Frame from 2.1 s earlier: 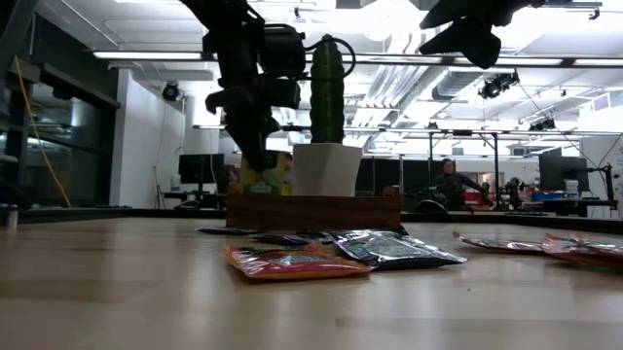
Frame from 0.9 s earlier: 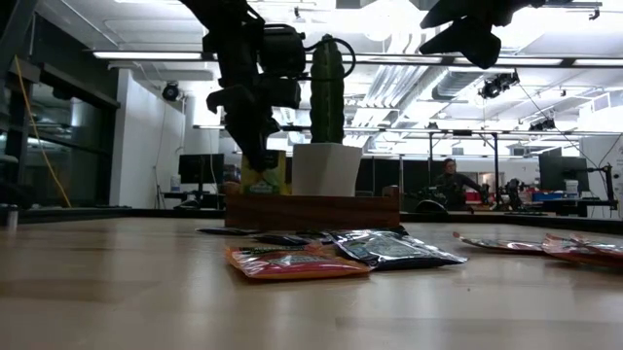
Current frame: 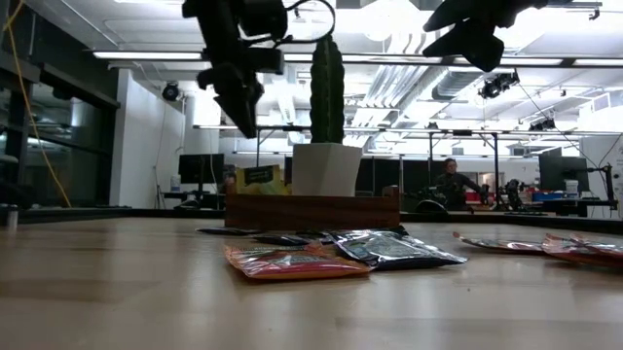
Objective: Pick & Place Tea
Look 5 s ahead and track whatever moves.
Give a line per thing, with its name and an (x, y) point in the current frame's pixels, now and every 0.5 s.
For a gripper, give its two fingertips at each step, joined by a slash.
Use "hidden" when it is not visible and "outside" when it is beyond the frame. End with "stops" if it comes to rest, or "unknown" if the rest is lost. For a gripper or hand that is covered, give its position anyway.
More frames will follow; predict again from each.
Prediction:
dark foil tea packet: (230, 231) (230, 231) (230, 231) (231, 231) (235, 234) (224, 238) (213, 239) (204, 241) stops
robot's left gripper: (256, 123)/(253, 123) (224, 139)/(224, 139) (213, 166)/(213, 166) (221, 188)/(221, 188) (219, 227)/(219, 227) (195, 238)/(195, 238) (179, 243)/(179, 243) (169, 245)/(169, 245) stops
robot's right gripper: (422, 32)/(423, 54) (436, 67)/(436, 90) (403, 105)/(403, 128) (372, 151)/(376, 172) (377, 143)/(380, 168) (350, 119)/(360, 147) (307, 150)/(321, 181) (262, 171)/(282, 193) (264, 184)/(280, 205) (263, 210)/(278, 227) (254, 233)/(267, 242)

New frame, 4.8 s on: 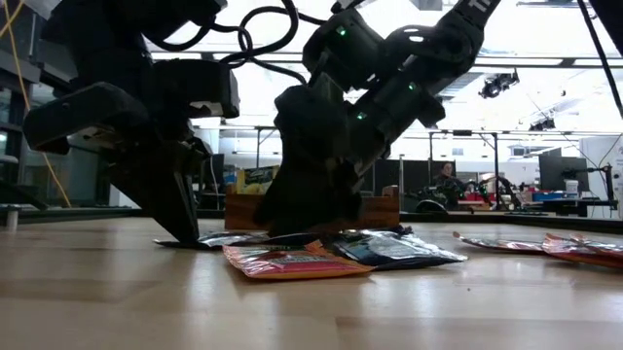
dark foil tea packet: (200, 241) (201, 241) (205, 239) (206, 237) (212, 226) (246, 187) (304, 139) (322, 152) (315, 178) (311, 192) hidden
robot's left gripper: (167, 245)/(167, 245) (169, 244)/(169, 244) (176, 243)/(176, 243) (178, 242)/(178, 242) (164, 196)/(160, 196) (167, 137)/(166, 137) (173, 170)/(173, 169) (213, 155)/(213, 152) (226, 141)/(226, 137) stops
robot's right gripper: (259, 227)/(273, 240) (251, 246)/(263, 255) (245, 250)/(257, 262) (246, 240)/(246, 241) (252, 230)/(252, 230) (259, 173)/(259, 173) (335, 122)/(335, 122) (334, 140)/(334, 140) (324, 170)/(324, 170) (321, 183)/(320, 182) (320, 183)/(320, 179)

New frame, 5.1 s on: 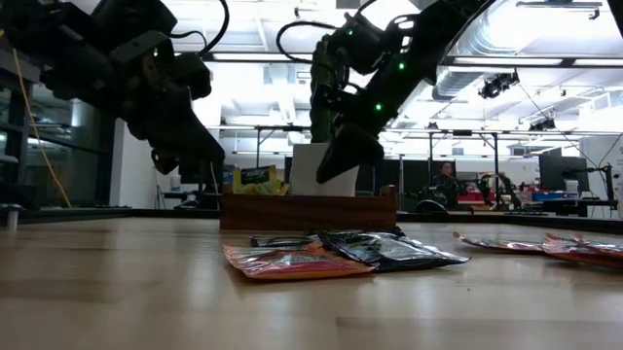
robot's left gripper: (223, 138)/(223, 134) (241, 125)/(241, 125) (286, 168)/(286, 168) (308, 188)/(308, 188) (298, 198)/(298, 198) (297, 198)/(298, 197) (293, 201)/(294, 199) (290, 204)/(294, 202) (289, 224)/(297, 219) (304, 220)/(312, 213) (316, 212)/(323, 205)
robot's right gripper: (319, 180)/(319, 175) (326, 143)/(329, 142) (364, 173)/(368, 177) (372, 192)/(377, 198) (363, 192)/(363, 192) (356, 206)/(357, 206) (357, 237)/(357, 237) (358, 248)/(358, 248) (358, 249)/(358, 249) (349, 242)/(349, 242) (346, 240)/(346, 240)

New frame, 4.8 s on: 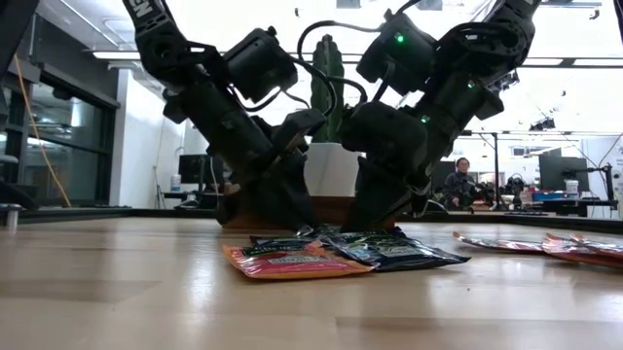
dark foil tea packet: (338, 232) (342, 230) (343, 225) (342, 201) (323, 163) (322, 129) (322, 116) stops
robot's left gripper: (309, 217)/(318, 209) (319, 209)/(322, 206) (322, 205)/(322, 205) (328, 167)/(328, 167) (314, 110)/(314, 110) (313, 75)/(313, 75) (313, 75)/(313, 75) (312, 75)/(312, 75) (312, 76)/(312, 76) (312, 76)/(312, 76) (308, 83)/(307, 81)
robot's right gripper: (347, 241)/(347, 241) (348, 241)/(348, 241) (345, 216)/(345, 216) (344, 118)/(344, 120) (347, 71)/(348, 81) (332, 44)/(334, 66) (334, 68)/(336, 85) (326, 89)/(331, 104) (323, 84)/(326, 95) (323, 87)/(324, 88) (324, 91)/(324, 91)

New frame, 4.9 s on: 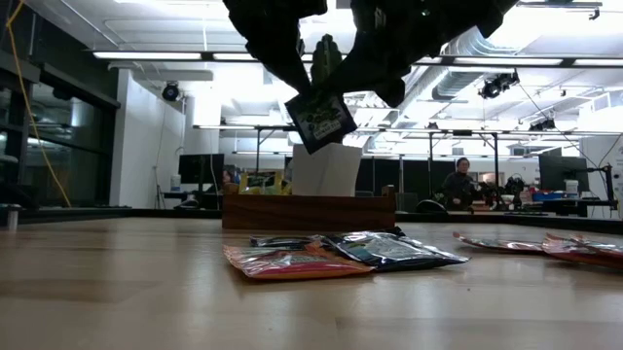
dark foil tea packet: (320, 116) (317, 133) (313, 150) (310, 170) (309, 190) (309, 197) (310, 201) (311, 210) stops
robot's left gripper: (312, 79)/(312, 79) (256, 82)/(251, 83) (237, 93)/(234, 91) (217, 100)/(218, 93) (217, 100)/(218, 92) (217, 99)/(219, 91) (224, 100)/(225, 89) (232, 112)/(230, 99) (230, 150)/(225, 136) (221, 157)/(212, 141) (237, 170)/(228, 154)
robot's right gripper: (323, 89)/(323, 89) (330, 106)/(330, 106) (317, 122)/(317, 122) (316, 149)/(316, 149) (313, 173)/(313, 173) (309, 169)/(313, 173) (303, 154)/(312, 165) (319, 121)/(324, 135) (321, 125)/(327, 139) (322, 155)/(331, 170) (325, 156)/(335, 172)

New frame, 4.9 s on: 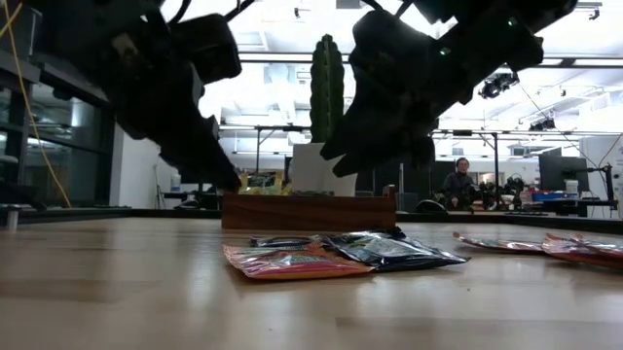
dark foil tea packet: (287, 242) (289, 241) (291, 241) (292, 240) (294, 240) (296, 239) (296, 238) (294, 235) (294, 229) (304, 214) (321, 175)
robot's left gripper: (235, 163)/(227, 147) (253, 168)/(249, 149) (272, 199)/(280, 184) (287, 251)/(301, 242) (277, 260)/(287, 257) (275, 261)/(283, 261) (276, 261)/(284, 259) (276, 262)/(283, 260) (239, 230)/(237, 227) (160, 190)/(155, 192) (151, 206)/(146, 202)
robot's right gripper: (324, 155)/(334, 171) (329, 169)/(339, 185) (328, 169)/(337, 184) (333, 176)/(343, 192) (334, 190)/(350, 209) (328, 220)/(348, 241) (311, 224)/(330, 248) (321, 238)/(322, 239) (322, 241)/(322, 241) (321, 233)/(321, 233) (337, 154)/(337, 154)

